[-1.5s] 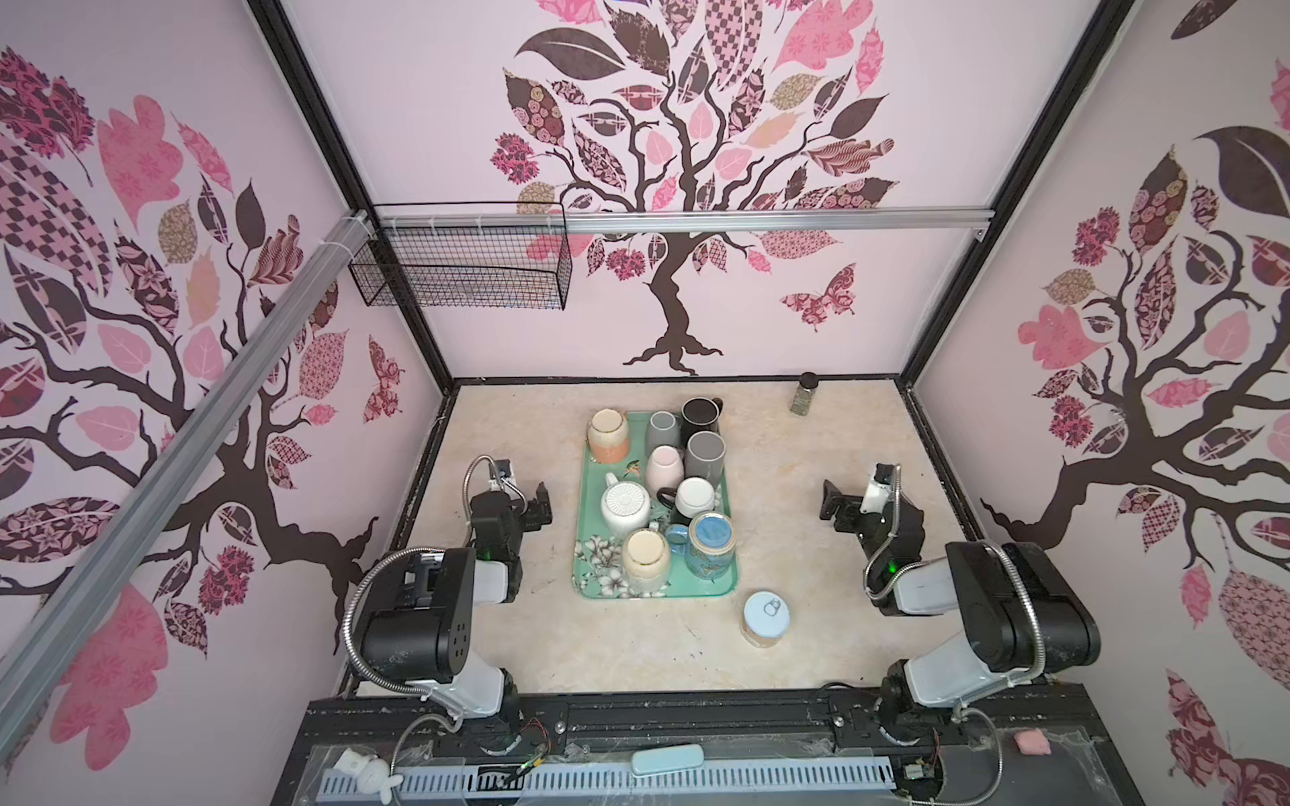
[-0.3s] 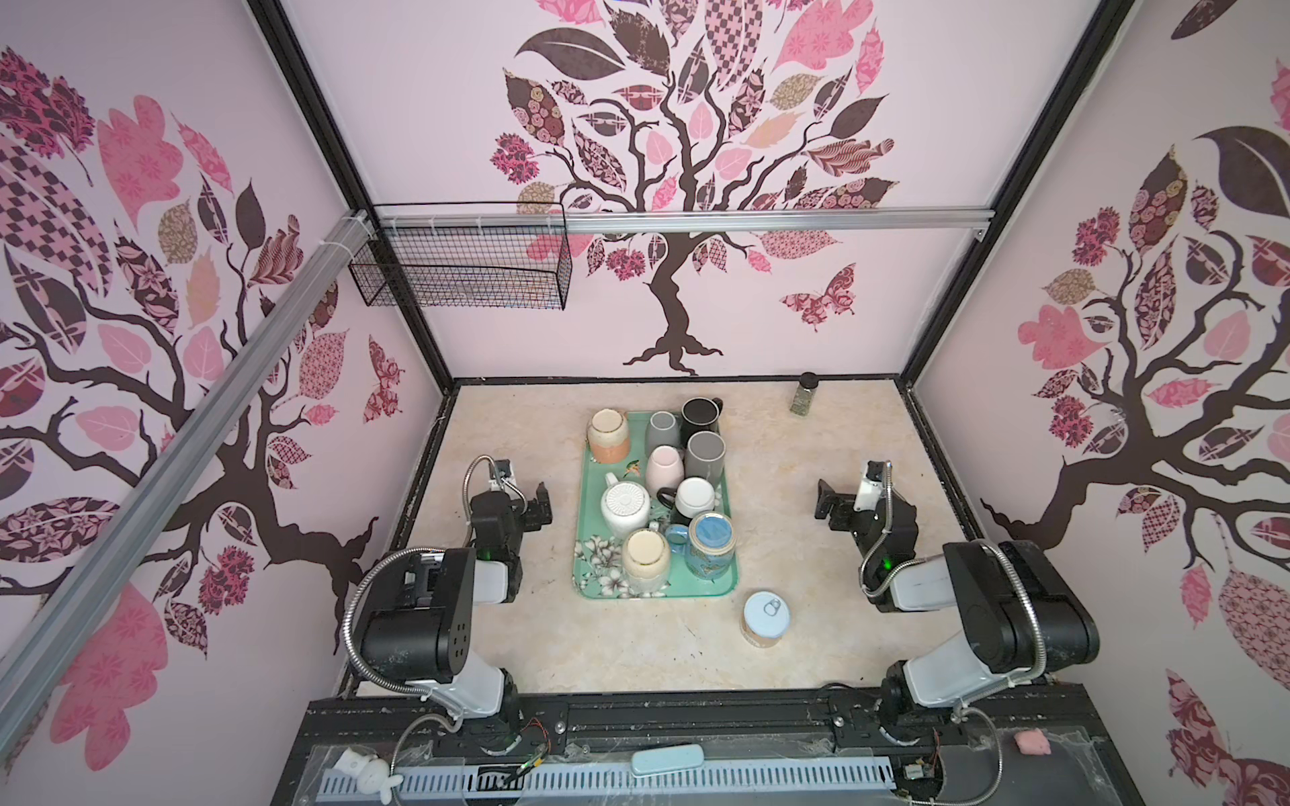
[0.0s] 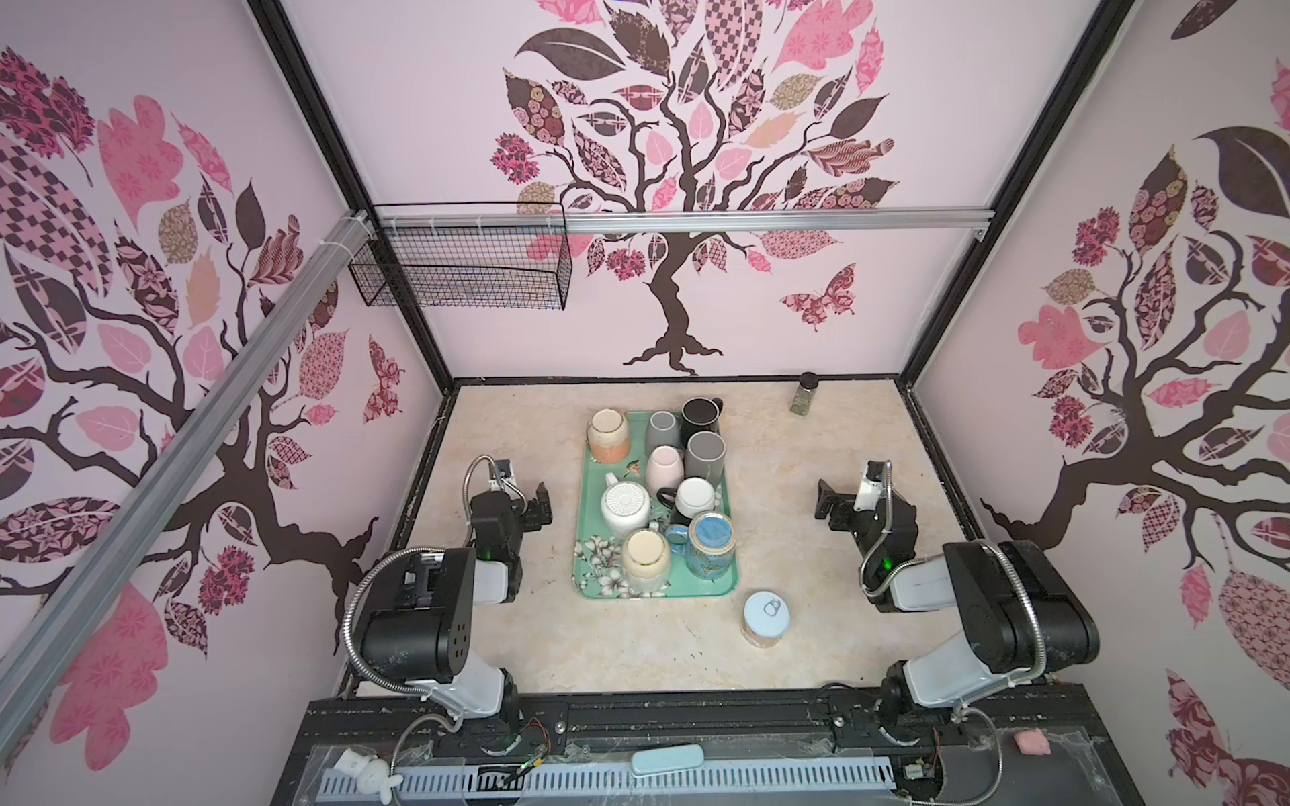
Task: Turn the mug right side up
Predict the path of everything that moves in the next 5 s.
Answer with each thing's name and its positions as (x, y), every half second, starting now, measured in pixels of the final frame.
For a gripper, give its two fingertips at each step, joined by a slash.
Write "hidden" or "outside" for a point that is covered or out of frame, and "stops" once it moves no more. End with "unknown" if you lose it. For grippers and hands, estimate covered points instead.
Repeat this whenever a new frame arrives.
green floral tray: (655, 504) (655, 504) (655, 504) (655, 504) (687, 499) (722, 487) (743, 479) (752, 474) stops
white mug: (625, 506) (625, 506) (625, 506) (625, 506) (658, 502) (705, 494) (735, 485) (750, 481) stops
blue patterned mug with yellow interior: (707, 544) (707, 544) (707, 544) (707, 544) (744, 527) (792, 496) (821, 474) (833, 464) stops
cream mug: (645, 556) (645, 556) (645, 556) (645, 556) (685, 549) (744, 532) (784, 517) (803, 507) stops
cream and orange mug: (607, 433) (607, 433) (607, 433) (607, 433) (623, 433) (647, 435) (664, 436) (672, 437) hidden hidden hidden
small grey mug: (661, 431) (661, 431) (661, 431) (661, 431) (678, 426) (697, 418) (709, 414) stops
black mug: (699, 419) (699, 419) (699, 419) (699, 419) (711, 411) (723, 397) (731, 389) stops
large grey mug: (703, 455) (703, 455) (703, 455) (703, 455) (725, 444) (748, 425) (763, 412) (769, 407) stops
pink mug: (663, 469) (663, 469) (663, 469) (663, 469) (687, 461) (717, 447) (736, 440) (744, 436) stops
black and white mug: (691, 500) (691, 500) (691, 500) (691, 500) (722, 488) (759, 467) (782, 452) (792, 446) stops
left gripper: (542, 482)/(540, 488) (558, 486)/(556, 494) (573, 491)/(571, 500) (587, 530)/(583, 538) (624, 537)/(618, 545) (681, 534)/(675, 542) (708, 515)/(702, 525) (705, 484)/(700, 497) (718, 473)/(708, 492) (732, 475)/(718, 497) (737, 474)/(723, 498)
right gripper: (820, 480)/(818, 488) (783, 491)/(783, 500) (745, 502)/(747, 511) (730, 496)/(734, 506) (763, 471)/(767, 481) (801, 437)/(804, 447) (798, 463)/(801, 475) (764, 538)/(767, 553) (762, 543)/(766, 559) (771, 522)/(775, 538) (774, 518)/(778, 534)

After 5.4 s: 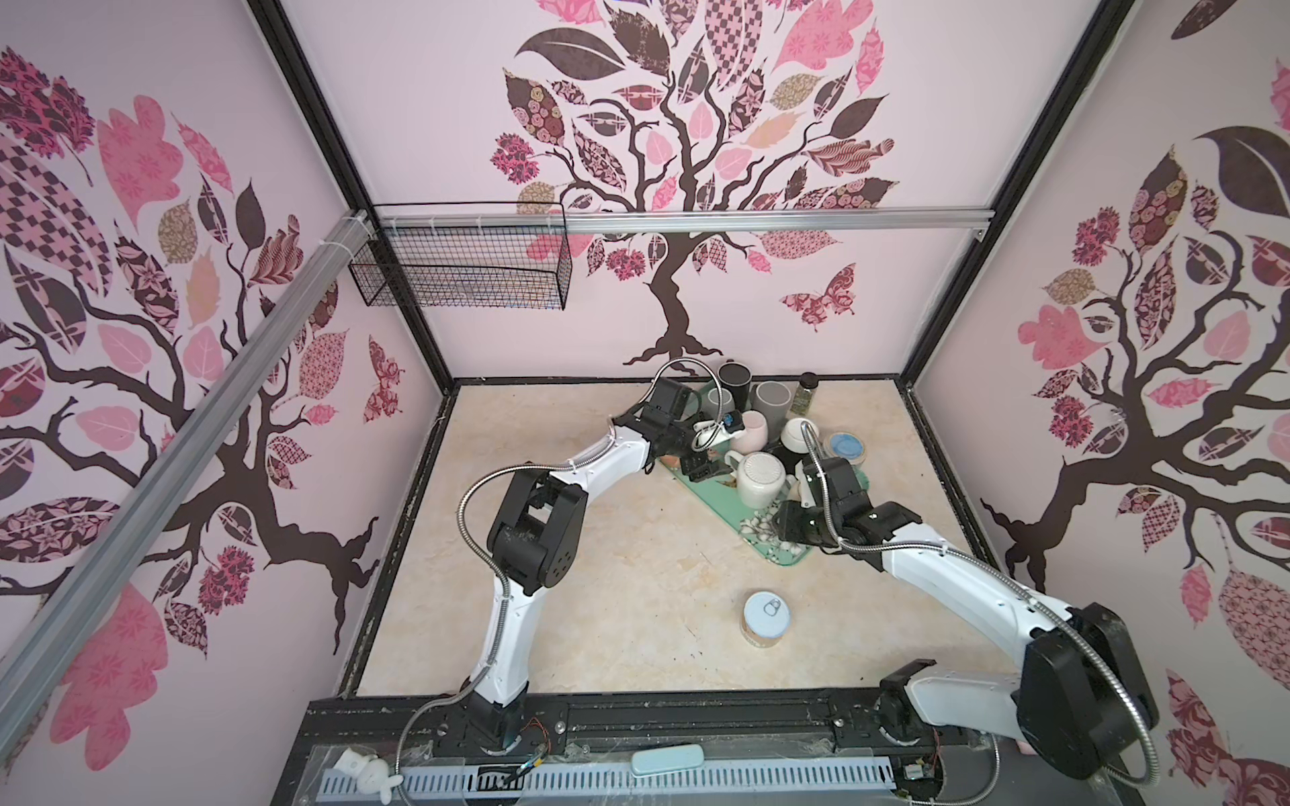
white mug: (760, 480) (764, 480) (768, 484) (762, 490) (754, 461) (741, 426) (735, 399) (733, 393) (729, 391) (715, 391) (697, 393)
left gripper: (732, 461)/(718, 480) (744, 472)/(730, 488) (748, 482)/(736, 498) (742, 490)/(736, 500) (740, 474)/(734, 482) (732, 445)/(727, 453) (729, 423)/(725, 431) (725, 419)/(721, 427) (717, 415)/(712, 428) (691, 414)/(681, 432) (659, 413)/(647, 435)
right gripper: (772, 516)/(776, 532) (772, 510)/(776, 526) (770, 510)/(774, 526) (772, 512)/(778, 528) (770, 508)/(776, 526) (748, 485)/(759, 508) (733, 456)/(747, 482) (727, 439)/(743, 468) (720, 428)/(735, 450) (709, 420)/(720, 435) (695, 415)/(701, 423)

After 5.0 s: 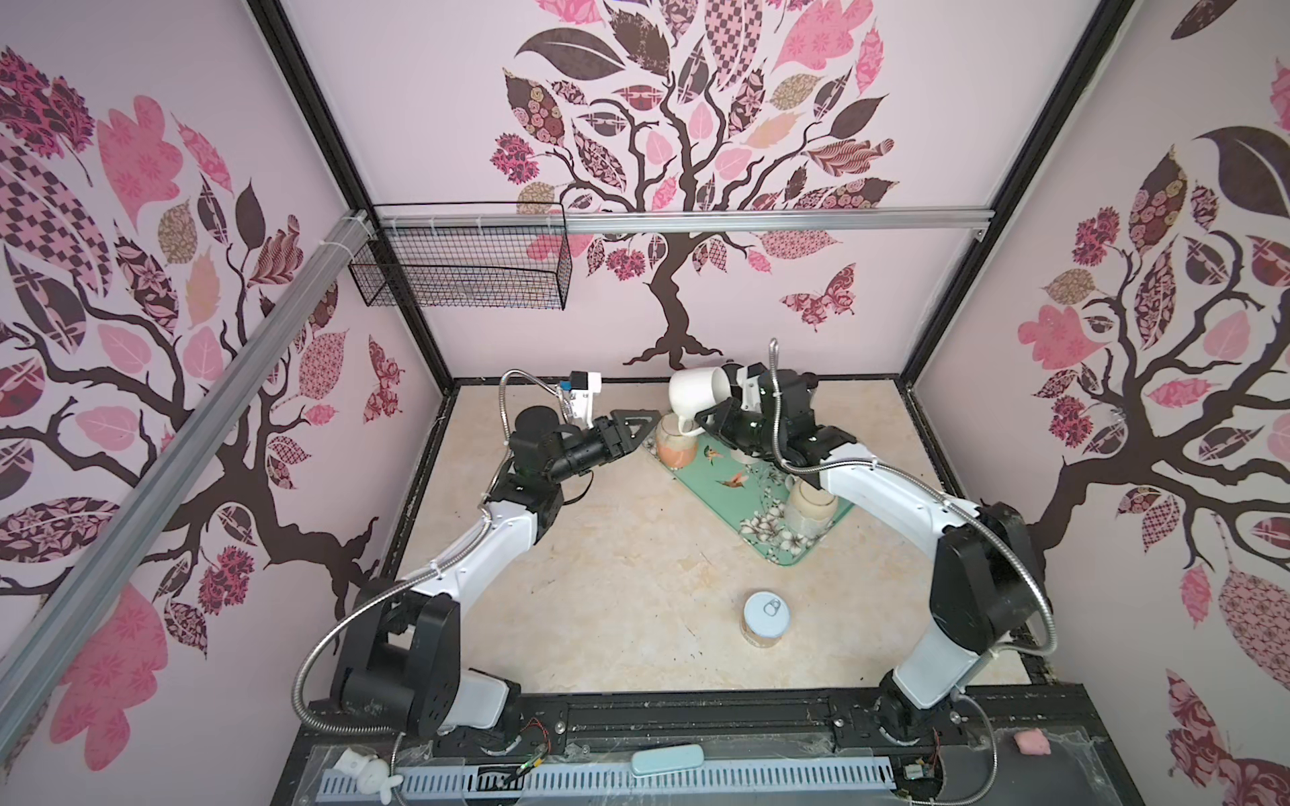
white mug: (697, 393) (617, 415) (606, 435) stops
cream mug: (810, 504) (810, 504) (810, 504) (810, 504) (810, 504) (810, 504) (810, 504) (810, 503) (809, 502) (786, 503) (761, 505)
left gripper: (659, 413)/(647, 435) (588, 447)/(577, 472) (592, 478)/(581, 497) (593, 490)/(583, 507) (595, 494)/(584, 510) (595, 497)/(584, 515) (605, 498)/(595, 516) (657, 501)/(646, 521) (696, 518)/(680, 539) (702, 514)/(687, 536) (719, 523)/(703, 545)
right gripper: (695, 415)/(701, 423) (627, 431)/(633, 443) (618, 443)/(625, 454) (614, 442)/(623, 456) (613, 433)/(623, 453) (623, 420)/(633, 440) (646, 414)/(659, 436) (748, 425)/(762, 446) (808, 472)/(814, 493) (798, 485)/(803, 505) (778, 478)/(785, 498)

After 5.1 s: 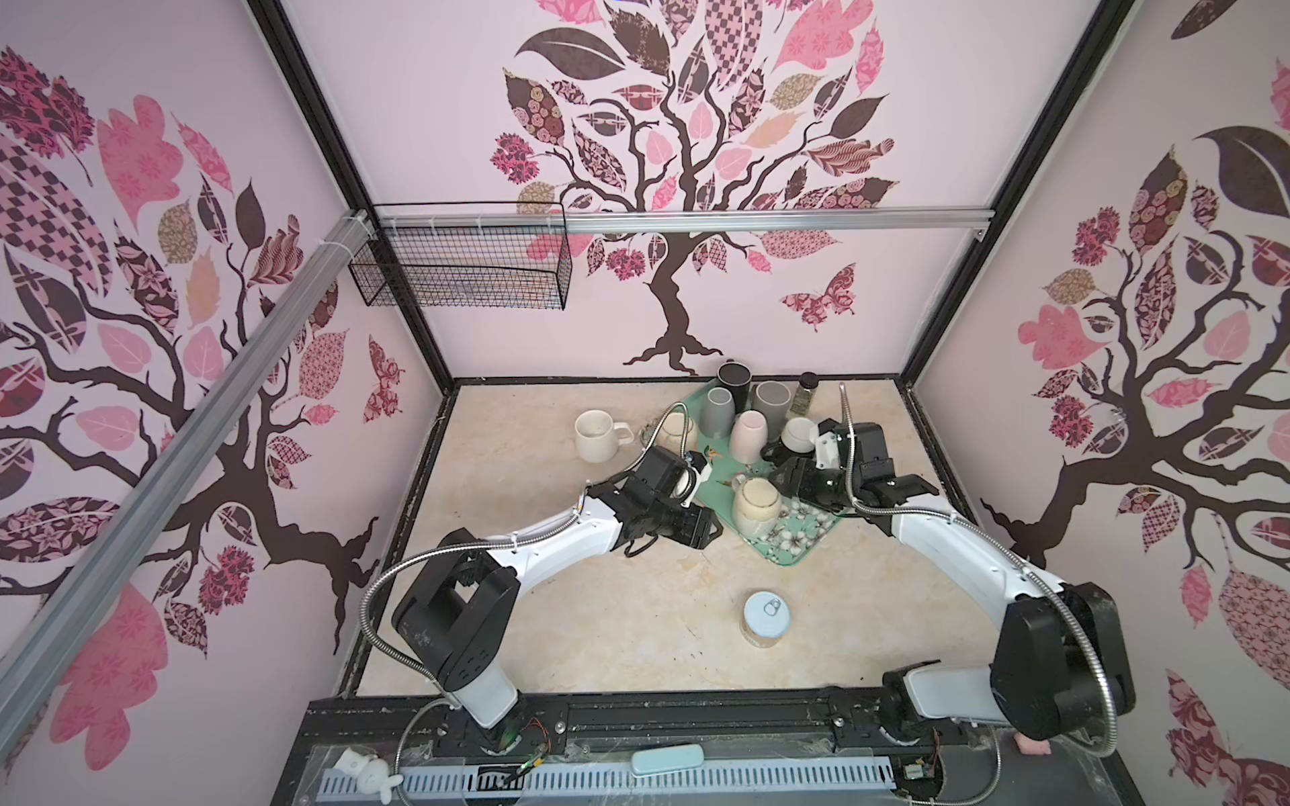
left gripper: (724, 526)/(707, 548) (734, 486)/(726, 510) (742, 492)/(732, 515) (750, 498)/(738, 520) (735, 490)/(723, 515) (712, 490)/(699, 517) (689, 498)/(675, 527) stops
right gripper: (774, 476)/(782, 496) (776, 494)/(786, 514) (766, 493)/(778, 512) (756, 492)/(770, 510) (776, 468)/(787, 489) (786, 460)/(798, 480) (798, 464)/(810, 484) (809, 469)/(819, 489) (812, 468)/(824, 486) (814, 471)/(824, 488) (817, 479)/(823, 493)

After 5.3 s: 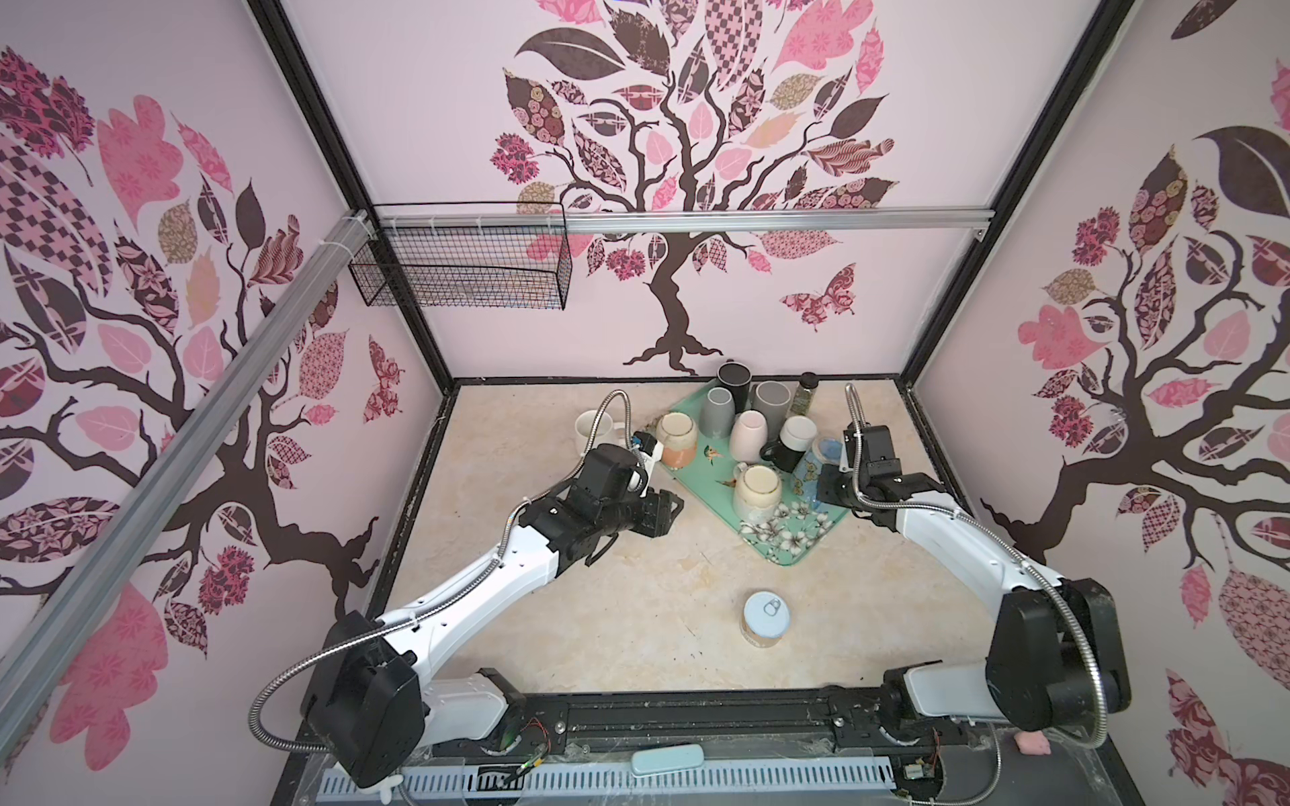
blue patterned mug with yellow interior: (822, 467) (812, 467) (806, 439) (734, 417) (706, 414) (686, 409) (672, 409) (658, 425) (623, 455) (601, 481) hidden
left gripper: (683, 500)/(669, 530) (687, 500)/(673, 528) (691, 476)/(675, 504) (699, 439)/(671, 469) (692, 432)/(673, 468) (691, 428)/(674, 461) (684, 432)/(668, 457) (668, 445)/(656, 462) (637, 470)/(629, 482) (619, 496)/(611, 504) (624, 496)/(616, 502)
right gripper: (818, 484)/(822, 496) (816, 484)/(820, 494) (816, 453)/(820, 463) (748, 429)/(752, 439) (722, 422)/(726, 431) (703, 418)/(707, 426) (689, 422)/(697, 435) (683, 431)/(697, 451) (686, 444)/(704, 465) (706, 447)/(724, 469) (719, 456)/(736, 477)

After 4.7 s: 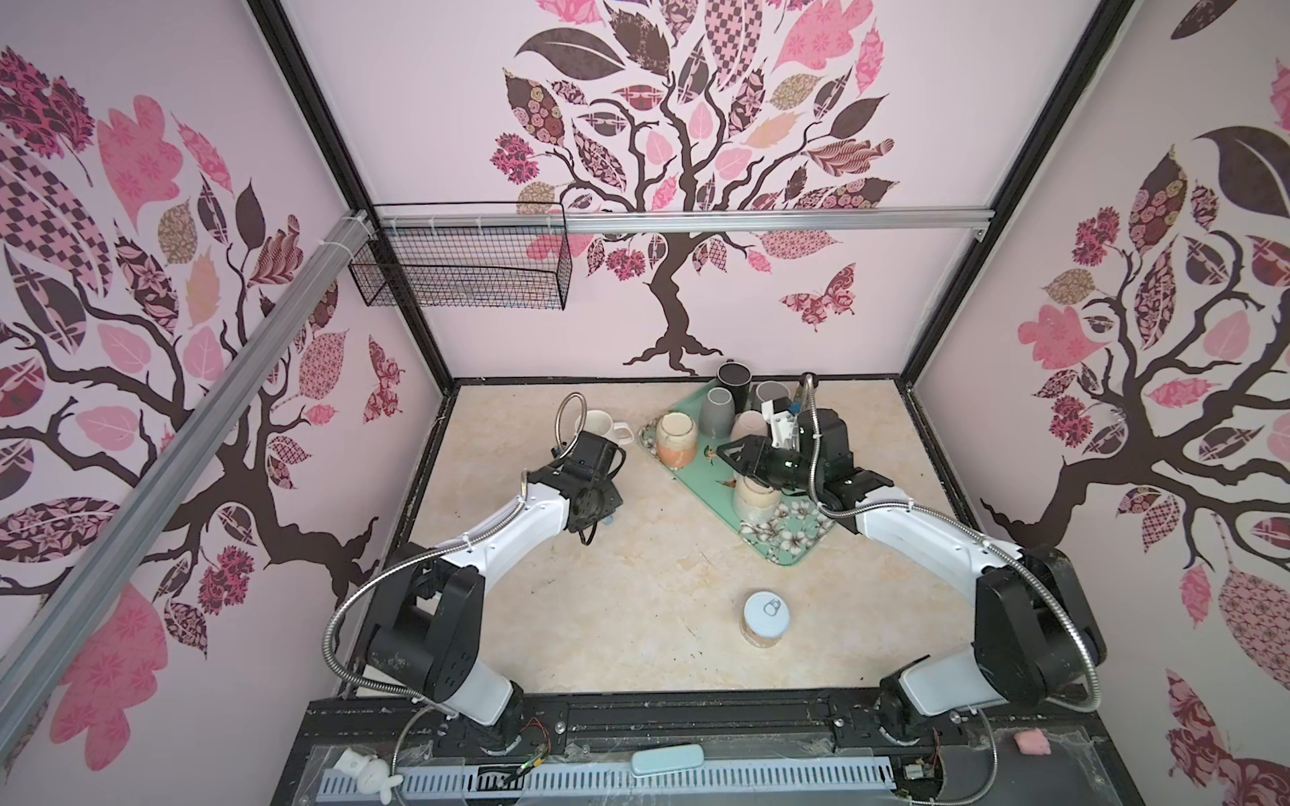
left gripper: (615, 506)/(607, 512) (631, 490)/(623, 496) (637, 480)/(629, 486) (646, 471)/(633, 484) (650, 460)/(634, 479) (667, 447)/(653, 469) (728, 487)/(716, 509) (758, 516)/(746, 538) (761, 513)/(749, 534) (737, 489)/(727, 506) (726, 467)/(716, 486)
right gripper: (716, 447)/(734, 469) (722, 461)/(738, 482) (724, 467)/(740, 488) (728, 473)/(744, 493) (738, 476)/(753, 496) (758, 467)/(768, 489) (772, 457)/(782, 478) (762, 450)/(772, 470) (763, 456)/(774, 476) (769, 474)/(781, 492) (774, 465)/(786, 486)

